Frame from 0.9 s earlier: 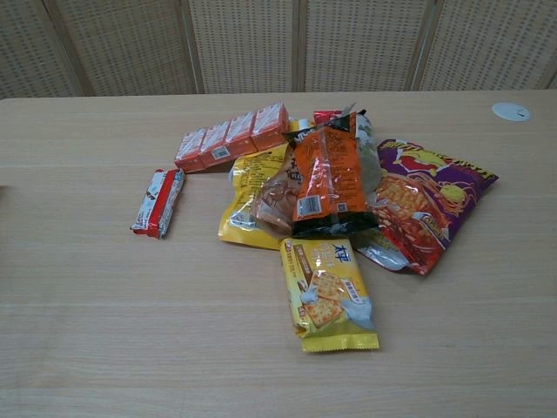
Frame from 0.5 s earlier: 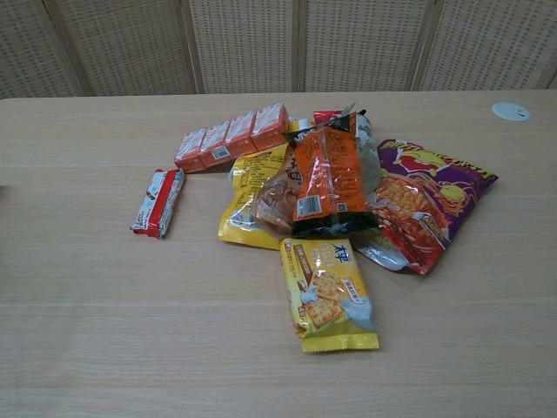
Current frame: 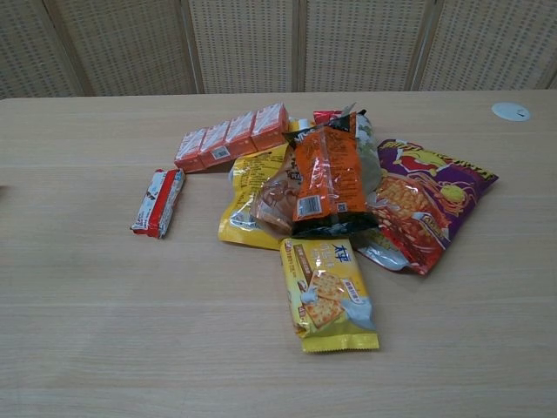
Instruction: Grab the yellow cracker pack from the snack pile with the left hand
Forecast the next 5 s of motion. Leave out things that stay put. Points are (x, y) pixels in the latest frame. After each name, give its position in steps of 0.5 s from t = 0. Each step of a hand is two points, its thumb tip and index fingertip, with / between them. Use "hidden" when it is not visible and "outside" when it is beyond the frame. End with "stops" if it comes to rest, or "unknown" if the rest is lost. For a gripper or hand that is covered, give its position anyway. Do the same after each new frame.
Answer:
yellow cracker pack: (328, 294) (328, 294) (328, 294) (328, 294) (328, 294) (328, 294) (328, 294) (328, 294) (319, 295) (317, 259) (294, 132)
orange and black snack bag: (331, 179) (331, 179) (331, 179) (331, 179) (331, 179) (331, 179) (331, 179) (331, 179) (330, 178) (331, 154) (329, 175)
five-fingered robot hand: outside (40, 201)/(140, 77) (145, 248)/(261, 161) (229, 283)/(350, 223) (255, 310)/(374, 266) (264, 324)/(379, 286) (275, 334)/(387, 300) (277, 300)/(393, 307) (273, 296)/(366, 300) (263, 262)/(369, 253) (249, 164)/(347, 110)

